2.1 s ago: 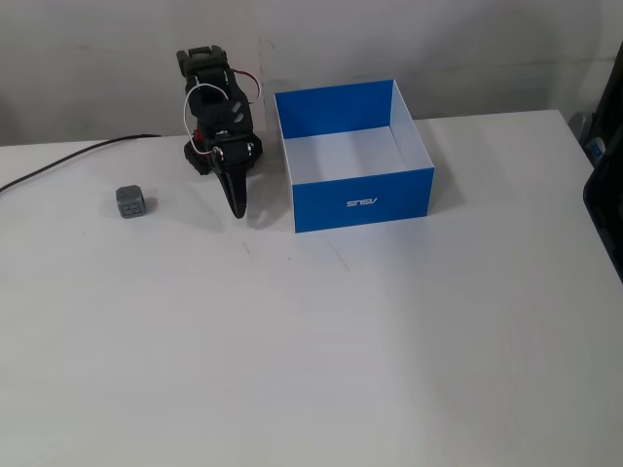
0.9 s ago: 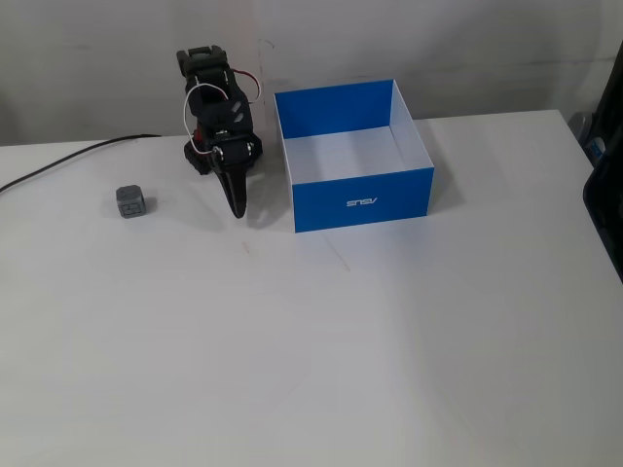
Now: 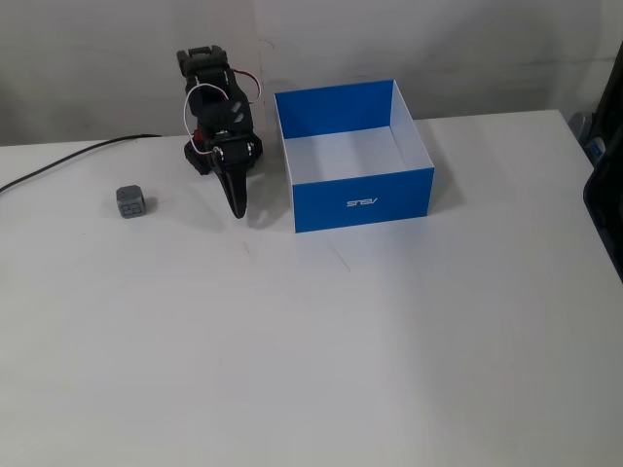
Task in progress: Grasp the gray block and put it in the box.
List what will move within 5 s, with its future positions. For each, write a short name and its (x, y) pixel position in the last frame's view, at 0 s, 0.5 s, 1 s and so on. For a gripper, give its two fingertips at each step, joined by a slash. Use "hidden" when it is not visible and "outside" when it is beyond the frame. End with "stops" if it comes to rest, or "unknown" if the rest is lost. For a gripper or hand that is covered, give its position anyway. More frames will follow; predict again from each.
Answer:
black robot gripper: (238, 218)/(239, 215) (222, 222)/(223, 219) (194, 205)/(197, 204) (159, 190)/(164, 190) (132, 178)/(145, 177) (112, 173)/(139, 171) (103, 178)/(144, 174) (101, 186)/(156, 177) (99, 192)/(160, 183) (98, 198)/(159, 189) (103, 203)/(157, 193)

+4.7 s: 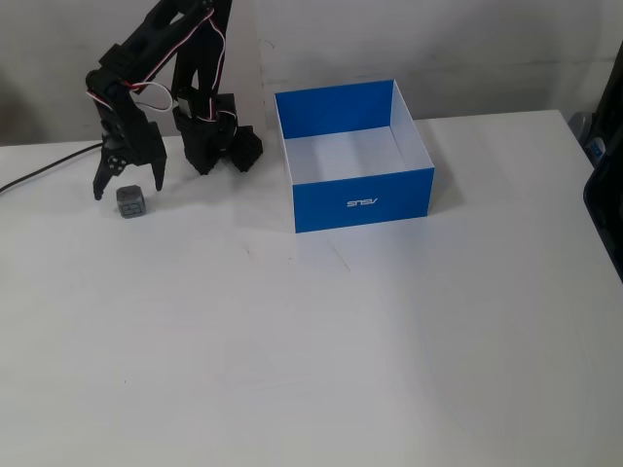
gray block: (130, 201) (130, 201) (138, 200) (125, 192) (131, 174) (146, 161) (200, 157) (247, 141) (291, 135) (330, 136) (364, 132)
black robot gripper: (97, 199)/(159, 191) (107, 205)/(156, 195) (123, 203)/(151, 196) (108, 194)/(138, 187) (116, 176)/(145, 168) (133, 161)/(160, 152) (190, 158)/(207, 148) (244, 142)/(250, 134) (289, 137)/(289, 128) (331, 137)/(325, 129) (369, 135)/(355, 124)

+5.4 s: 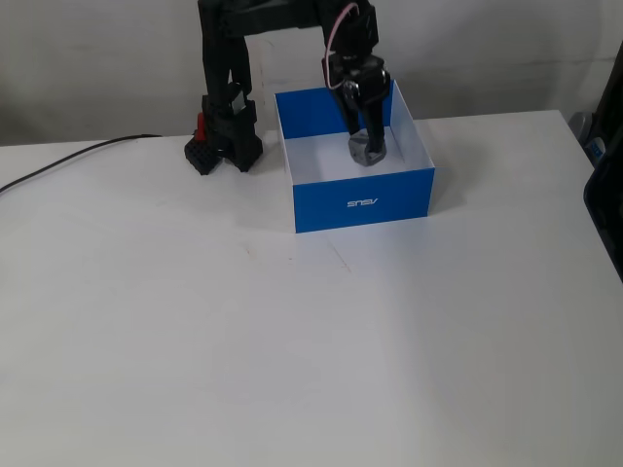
gray block: (367, 148) (357, 151) (331, 166) (328, 172) (325, 178) stops
black robot gripper: (376, 152)/(353, 135) (368, 156)/(346, 138) (342, 175)/(324, 155) (341, 162)/(330, 149) (341, 148)/(335, 144) (317, 152)/(313, 149) (275, 175)/(273, 172) (238, 192)/(239, 189) (225, 202)/(226, 199) (223, 212)/(224, 209) (228, 221)/(229, 218)

